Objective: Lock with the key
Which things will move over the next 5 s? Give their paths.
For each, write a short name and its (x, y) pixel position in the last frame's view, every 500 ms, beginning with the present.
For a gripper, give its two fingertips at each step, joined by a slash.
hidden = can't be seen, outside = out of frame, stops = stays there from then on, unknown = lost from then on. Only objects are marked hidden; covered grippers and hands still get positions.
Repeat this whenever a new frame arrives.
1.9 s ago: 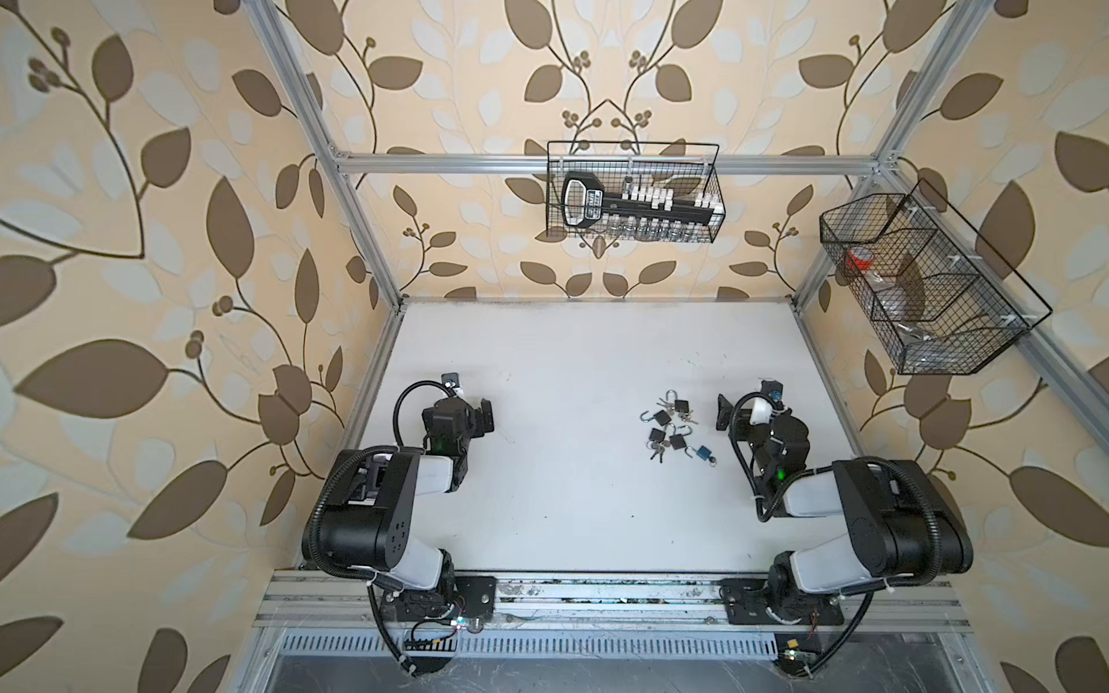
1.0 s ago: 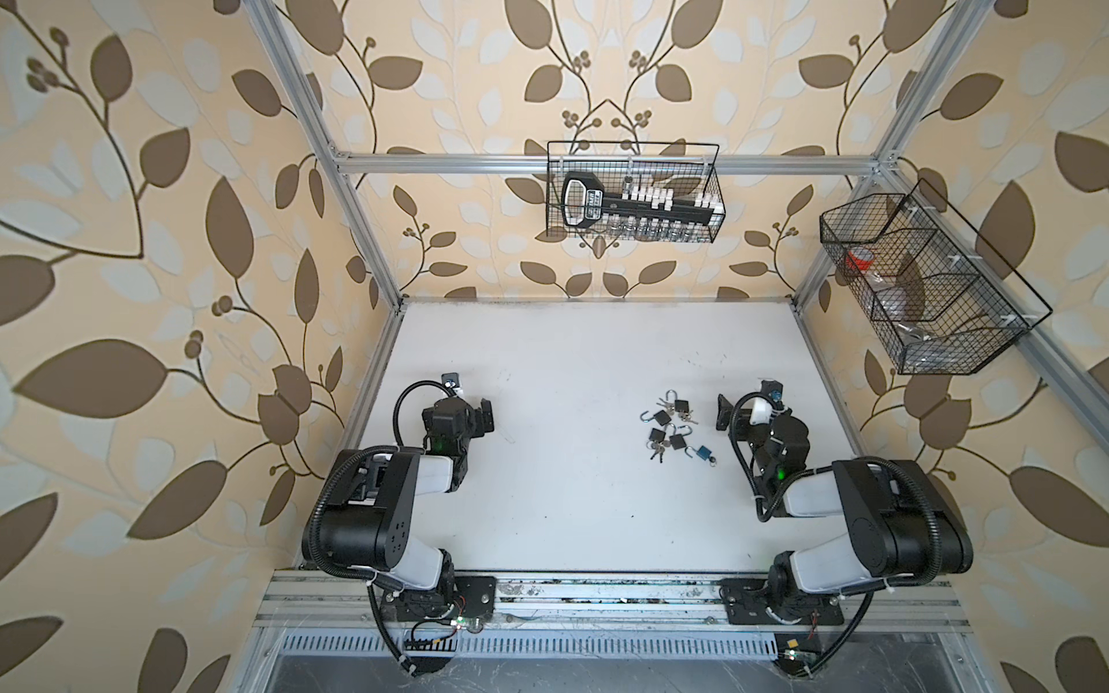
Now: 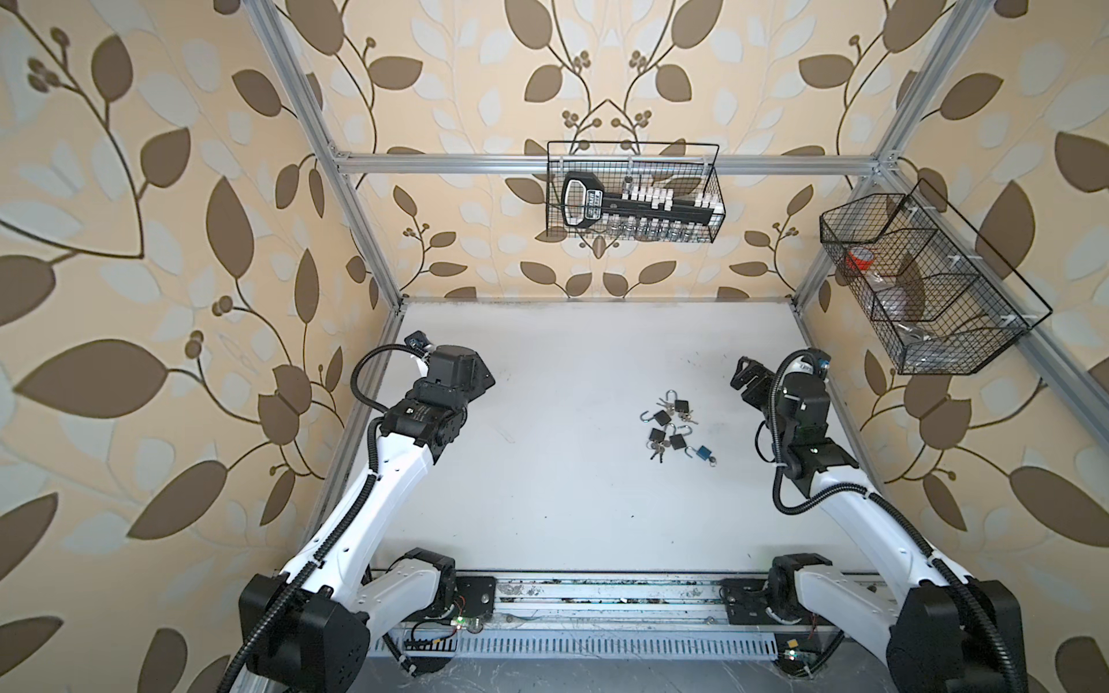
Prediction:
robot's left gripper: (434, 390)/(477, 364) (533, 347)/(582, 332) (596, 323)/(651, 314) (587, 328)/(641, 320) (589, 327)/(642, 317) (588, 325)/(640, 315) (584, 322)/(637, 311) (585, 326)/(637, 315) (561, 351)/(614, 342) (573, 330)/(622, 309) (528, 338)/(571, 311)
robot's right gripper: (742, 360)/(778, 383) (673, 411)/(703, 417) (650, 433)/(676, 434) (645, 435)/(670, 436) (637, 442)/(661, 441) (627, 444)/(650, 442) (632, 424)/(655, 421) (636, 430)/(660, 427) (631, 435)/(653, 432) (612, 448)/(633, 442) (581, 469)/(601, 458)

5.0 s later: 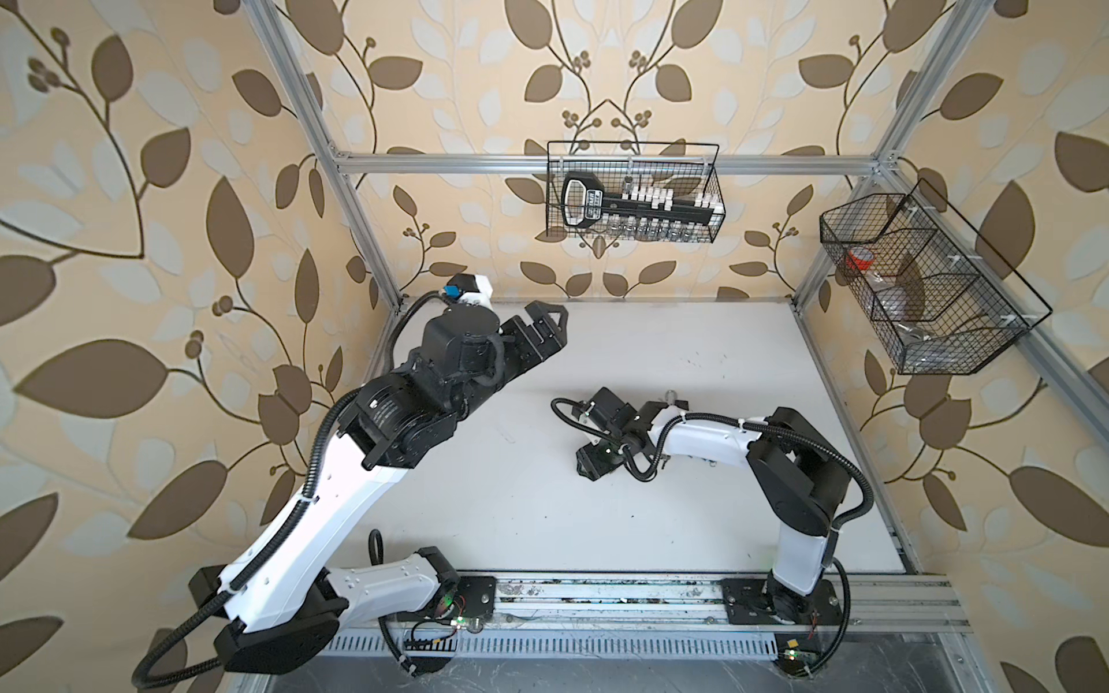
robot's left gripper: (521, 342)/(564, 314) (483, 403)/(528, 380) (480, 409)/(522, 384) (479, 413)/(521, 389) (475, 412)/(518, 388) (474, 412)/(517, 388) (474, 414)/(517, 392) (475, 417)/(521, 400) (466, 407)/(513, 393) (501, 392)/(542, 383) (567, 371)/(588, 385)
robot's right gripper: (579, 472)/(598, 460) (588, 452)/(608, 448) (581, 478)/(602, 478) (573, 477)/(597, 477) (569, 468)/(591, 465) (573, 477)/(592, 471) (572, 473)/(586, 469) (586, 471)/(598, 467) (601, 439)/(614, 435) (611, 433)/(620, 423) (612, 433)/(615, 421)

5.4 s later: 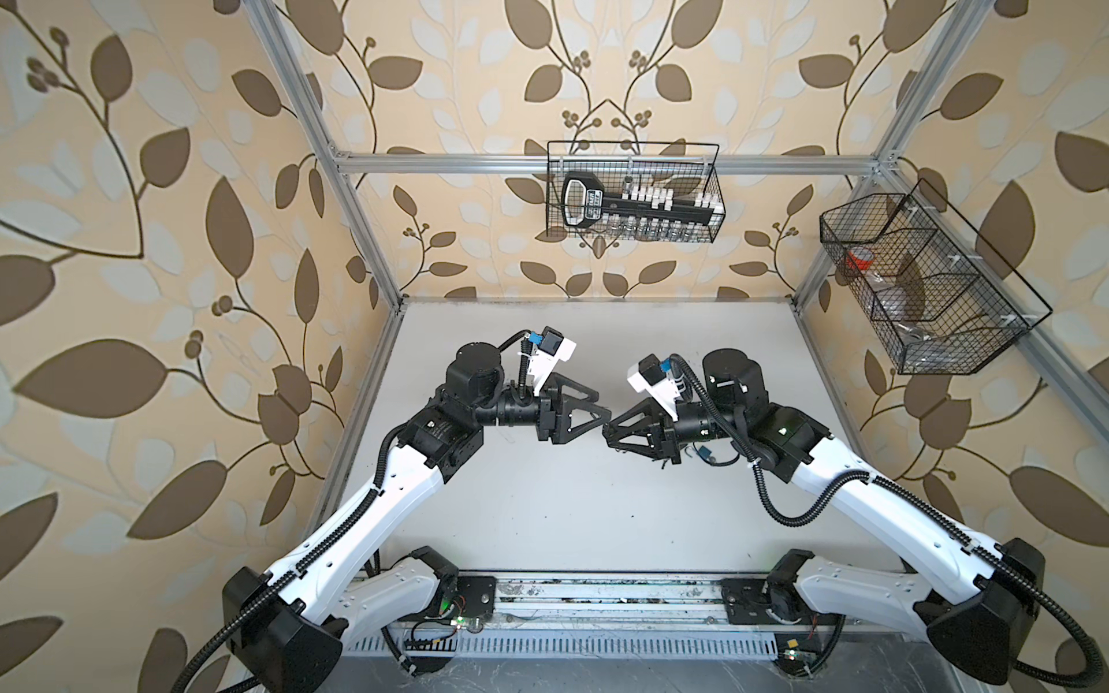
small black padlock: (610, 430) (612, 425) (613, 421) (613, 421) (612, 420) (608, 414) (608, 398) (611, 391) stops
small key: (619, 447) (619, 444) (620, 440) (620, 440) (620, 440) (619, 429) (620, 412) hidden hidden hidden hidden
robot's left gripper: (598, 396)/(609, 415) (603, 403)/(607, 412) (604, 407)/(606, 411) (602, 404)/(606, 411) (603, 404)/(605, 408) (602, 400)/(603, 401) (599, 382)/(600, 382) (599, 372)/(600, 373) stops
robot's right gripper: (608, 440)/(609, 429) (611, 434)/(612, 423) (612, 431)/(613, 420) (612, 430)/(613, 419) (612, 433)/(612, 422) (613, 436)/(614, 416) (623, 411)/(630, 390) (614, 397)/(618, 381) stops

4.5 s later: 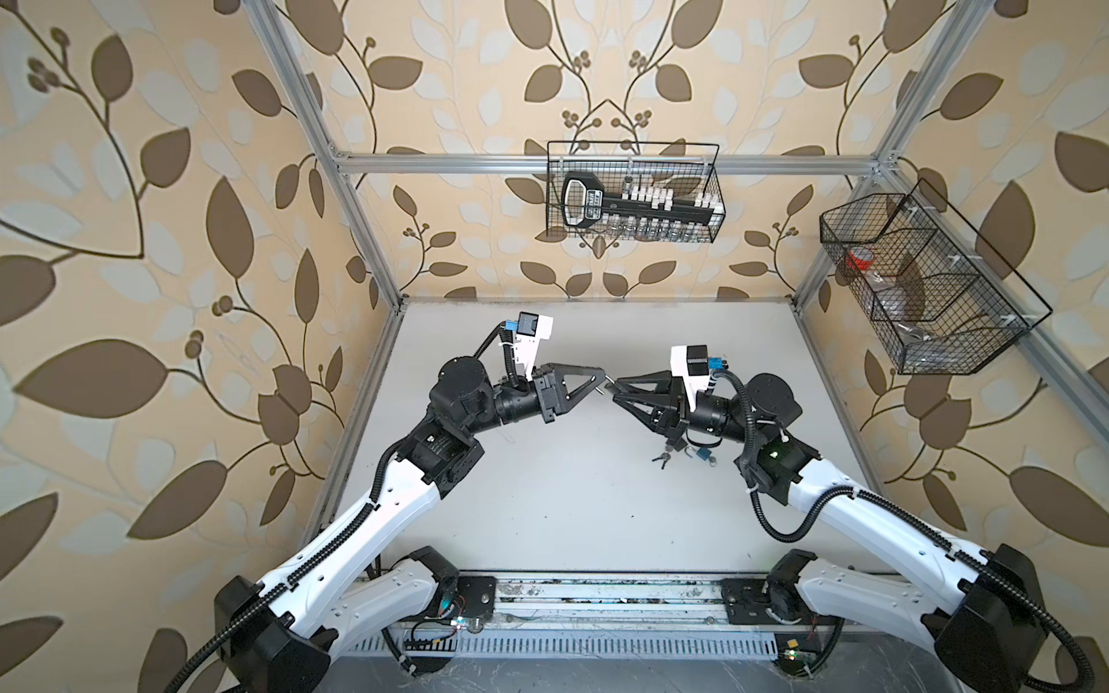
small black padlock: (613, 388) (613, 389) (611, 392) (613, 400) (615, 400) (617, 396) (624, 404) (618, 407) (598, 394) stops
small key: hidden hidden (626, 412) (629, 419) (631, 419) (634, 415) (639, 422) (629, 423) (609, 409) stops
robot's left gripper: (603, 374)/(604, 374) (603, 374)/(604, 374) (602, 374)/(603, 375) (608, 384)/(609, 386) (612, 385)/(612, 387) (613, 382)/(614, 384) (626, 380)/(627, 382) (614, 390)/(616, 392) (596, 378)/(598, 379) (586, 377)/(588, 377) (585, 377)/(587, 378)
robot's right gripper: (614, 396)/(617, 383) (615, 393)/(616, 386) (613, 396)/(613, 392) (618, 408)/(616, 405) (619, 405)/(617, 401) (619, 397)/(617, 393) (627, 391)/(625, 387) (647, 414)/(653, 391) (621, 429)/(632, 409) (599, 419)/(612, 402) (596, 407)/(606, 394)

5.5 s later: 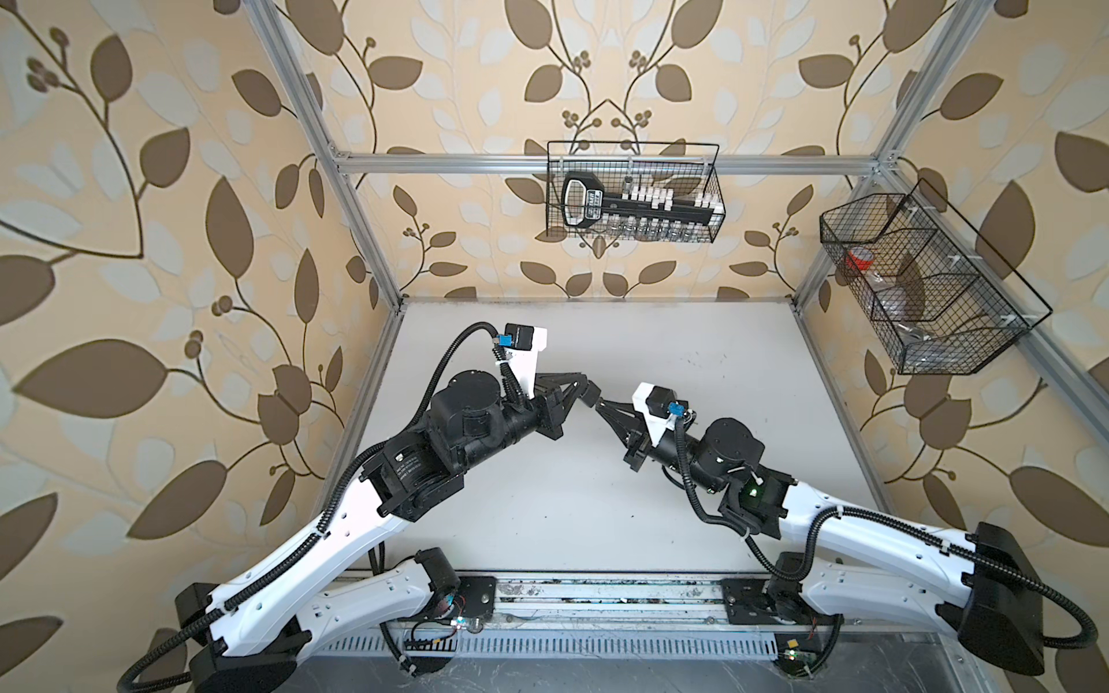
small black padlock: (587, 392) (569, 387) (544, 380) (515, 378) (473, 397) (476, 402) (488, 402) (551, 406) (576, 410) stops
small key: (600, 407) (598, 423) (595, 444) (582, 461) (529, 464) (518, 473) stops
robot's left gripper: (583, 379)/(586, 379) (583, 380)/(585, 381) (559, 370)/(562, 371) (515, 371)/(517, 371) (465, 386)/(467, 385) (467, 389)/(469, 388) (474, 393)/(475, 391) (546, 388)/(548, 387) (576, 396)/(578, 396) stops
robot's right gripper: (597, 406)/(600, 403) (605, 411)/(606, 410) (619, 436)/(619, 435) (591, 459)/(592, 459) (530, 457)/(531, 456) (521, 466)/(522, 466) (532, 462)/(544, 454) (581, 438)/(604, 408) (581, 427)/(602, 395) (570, 418)/(585, 397) (567, 423)/(581, 402)

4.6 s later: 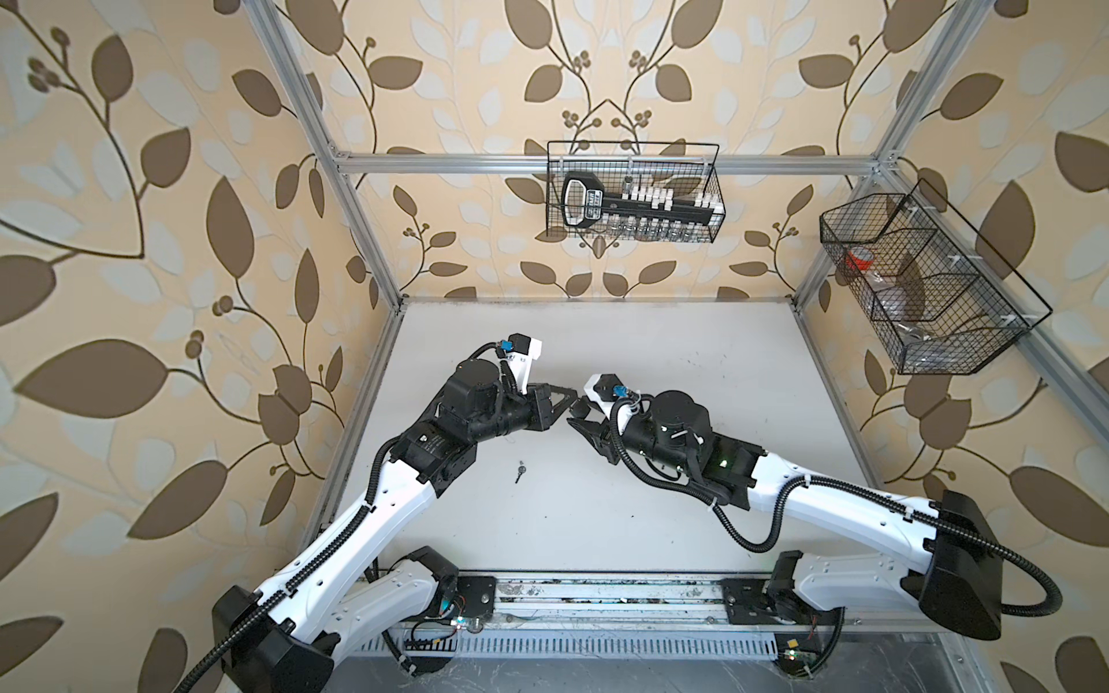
small black padlock: (579, 409) (579, 409) (584, 416) (589, 423) (594, 430) hidden hidden hidden hidden hidden hidden
robot's left gripper: (575, 395)/(576, 395) (575, 395)/(576, 395) (575, 396)/(577, 396) (565, 394)/(580, 394) (509, 386)/(547, 375) (459, 407)/(491, 381) (443, 419)/(476, 390) stops
robot's right gripper: (569, 420)/(583, 400) (567, 422)/(581, 403) (571, 417)/(580, 404) (574, 418)/(584, 406) (588, 436)/(599, 427) (555, 437)/(566, 430) (537, 421)/(547, 414) (524, 414)/(533, 406) stops

